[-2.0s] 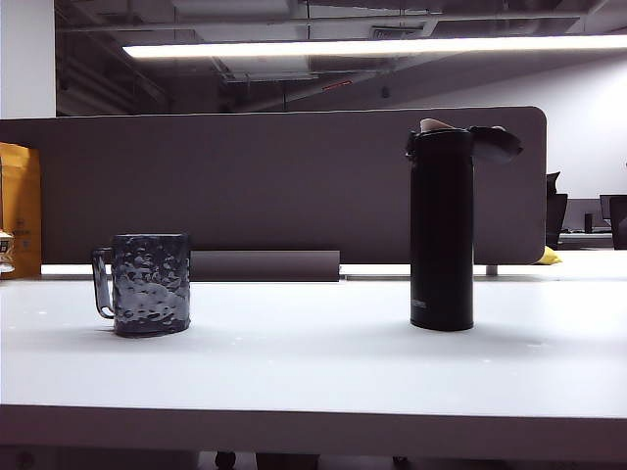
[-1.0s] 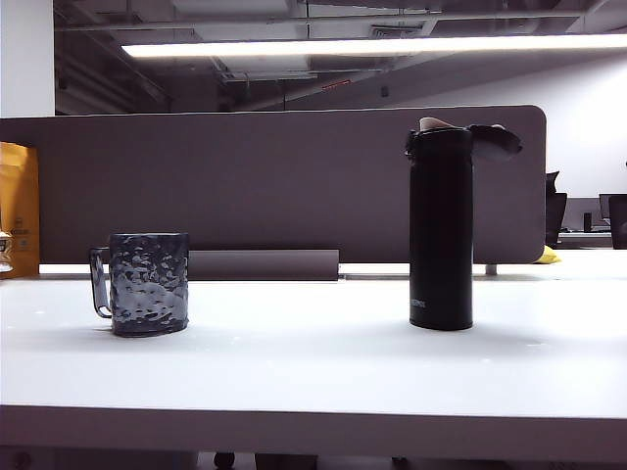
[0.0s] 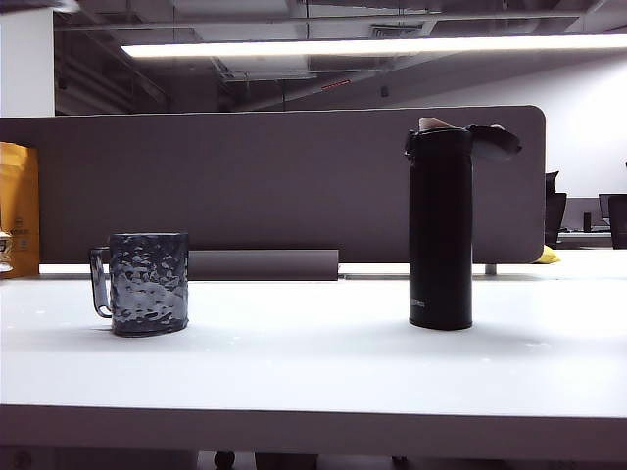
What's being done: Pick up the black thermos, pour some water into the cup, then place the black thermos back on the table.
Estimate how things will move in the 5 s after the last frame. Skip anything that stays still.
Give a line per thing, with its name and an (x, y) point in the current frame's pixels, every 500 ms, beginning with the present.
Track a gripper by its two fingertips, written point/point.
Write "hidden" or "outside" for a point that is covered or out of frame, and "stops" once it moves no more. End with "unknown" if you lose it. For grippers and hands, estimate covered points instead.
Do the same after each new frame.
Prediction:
black thermos: (444, 225) (444, 225) (444, 225) (444, 225) (444, 225) (444, 225) (325, 131) (258, 191) (235, 179) (222, 186) (222, 187)
robot's left gripper: outside (191, 75)/(246, 29) (198, 91)/(254, 49) (199, 98)/(254, 56) (194, 131)/(251, 91) (187, 166)/(245, 127) (63, 95)/(132, 83) (79, 216)/(141, 223) (63, 235)/(134, 234) (73, 199)/(145, 200) (77, 194)/(147, 196)
robot's right gripper: outside (434, 105)/(508, 112) (411, 192)/(482, 194) (410, 212)/(481, 213) (391, 229)/(459, 230) (405, 221)/(453, 221) (301, 101)/(337, 87) (234, 212)/(252, 174) (218, 204)/(225, 159) (212, 209)/(206, 162) (215, 208)/(204, 162)

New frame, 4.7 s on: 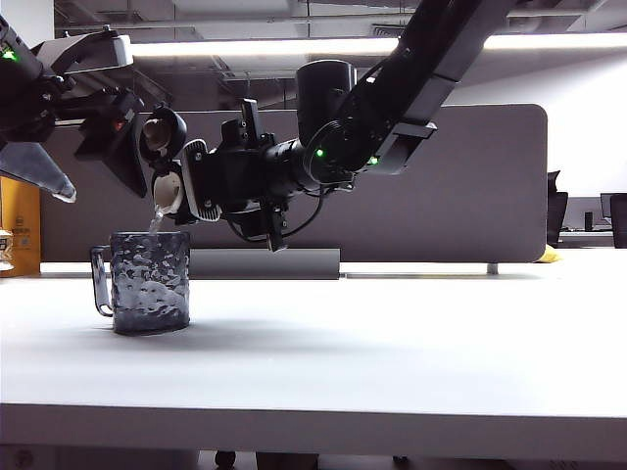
black thermos: (222, 187) (222, 187) (224, 187) (223, 186) (230, 187) (266, 123) (397, 121) (489, 181) (479, 223) stops
robot's left gripper: (76, 195)/(147, 195) (77, 194)/(147, 196) (77, 194)/(147, 196) (77, 194)/(147, 196) (75, 196)/(145, 198) (84, 89)/(148, 69) (150, 20)/outside (350, 111)/(410, 74) (344, 132)/(405, 98) (331, 81)/(391, 36) outside
robot's right gripper: (213, 210)/(206, 163) (215, 208)/(203, 161) (219, 208)/(208, 162) (215, 208)/(204, 161) (216, 208)/(216, 162) (226, 130)/(264, 121) (381, 106)/(428, 109) (443, 204)/(489, 204) (439, 215)/(486, 215) (448, 210)/(516, 211) (554, 37)/(556, 38)

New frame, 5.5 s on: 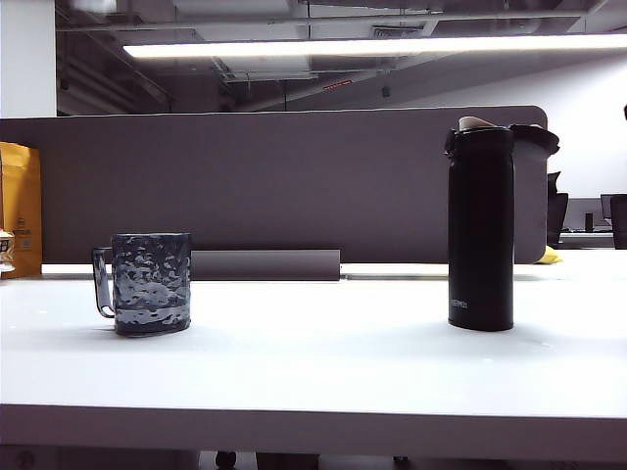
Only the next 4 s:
robot's left gripper: outside (114, 134)/(117, 131) (103, 214)/(106, 212) (102, 219)/(105, 216) (95, 208)/(97, 205) (5, 135)/(8, 132) outside outside outside
robot's right gripper: (621, 103)/(624, 104) outside outside outside outside outside outside outside outside

